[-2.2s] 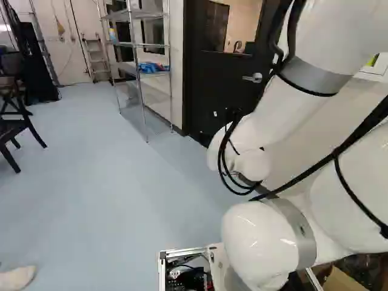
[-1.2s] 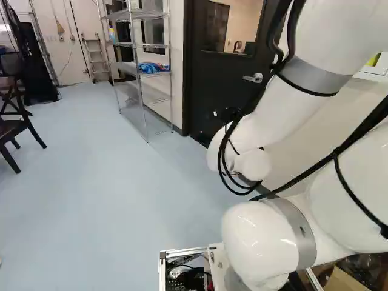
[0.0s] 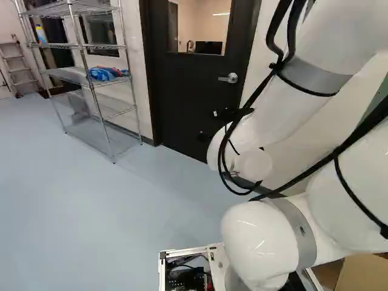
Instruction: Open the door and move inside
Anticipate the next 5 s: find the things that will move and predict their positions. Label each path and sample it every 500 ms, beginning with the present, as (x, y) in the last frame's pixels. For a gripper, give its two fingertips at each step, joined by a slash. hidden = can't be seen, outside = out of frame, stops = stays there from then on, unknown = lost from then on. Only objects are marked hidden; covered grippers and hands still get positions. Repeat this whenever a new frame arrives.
black door with window: (195, 76) (179, 79) (166, 81) (159, 82) (162, 83) (154, 86) (140, 92) (131, 97) (122, 102) (119, 106) (121, 108)

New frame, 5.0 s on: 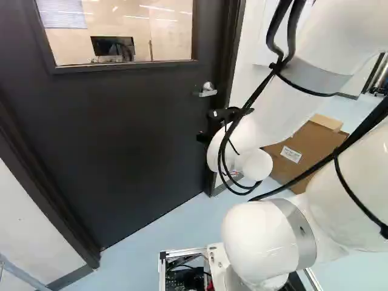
robot's right gripper: (201, 132)/(227, 131) (200, 131)/(226, 130) (200, 124)/(225, 123) (199, 116)/(225, 115) (197, 109)/(222, 106) (195, 101)/(220, 97) (192, 94)/(217, 87) (187, 87)/(211, 77) (185, 86)/(209, 76) (181, 93)/(204, 83) (179, 100)/(201, 90)

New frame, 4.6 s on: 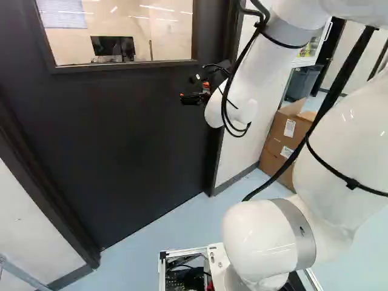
robot's right gripper: (181, 94)/(203, 85) (179, 101)/(201, 92) (179, 108)/(200, 99) (179, 114)/(200, 105) (180, 120)/(199, 112) (180, 126)/(199, 117) (182, 124)/(203, 115) (184, 117)/(206, 109) (184, 111)/(206, 102) (184, 104)/(207, 95) (184, 96)/(207, 86)

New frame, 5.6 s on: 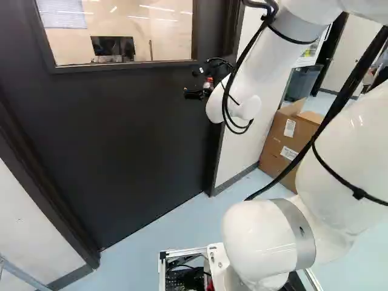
robot's right gripper: (185, 88)/(208, 79) (185, 90)/(207, 81) (184, 97)/(207, 88) (184, 103)/(206, 95) (185, 110)/(206, 102) (186, 115)/(206, 108) (185, 115)/(206, 108) (183, 113)/(202, 105) (180, 112)/(199, 103) (178, 110)/(196, 101) (175, 109)/(192, 100)

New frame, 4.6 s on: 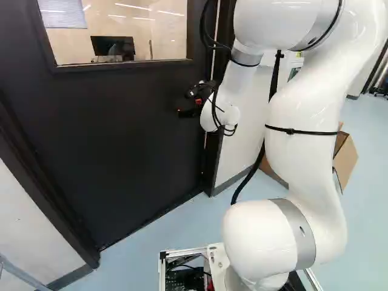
black door with window: (118, 106) (116, 105) (113, 105) (111, 104) (109, 104) (106, 103) (104, 102) stops
robot's right gripper: (178, 110)/(195, 101) (174, 109)/(191, 100) (172, 108)/(188, 98) (170, 106)/(185, 96) (167, 105)/(181, 95) (164, 104)/(177, 93) (161, 103)/(174, 92) (160, 102)/(172, 91) (160, 102)/(173, 91) (161, 102)/(175, 92) (163, 103)/(179, 94)

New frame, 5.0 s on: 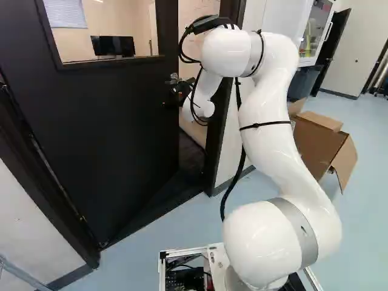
robot's right gripper: (163, 103)/(179, 94) (166, 104)/(183, 96) (169, 105)/(188, 99) (173, 107)/(193, 102) (178, 108)/(199, 105) (182, 112)/(205, 110) (185, 116)/(209, 114) (186, 119)/(210, 118) stops

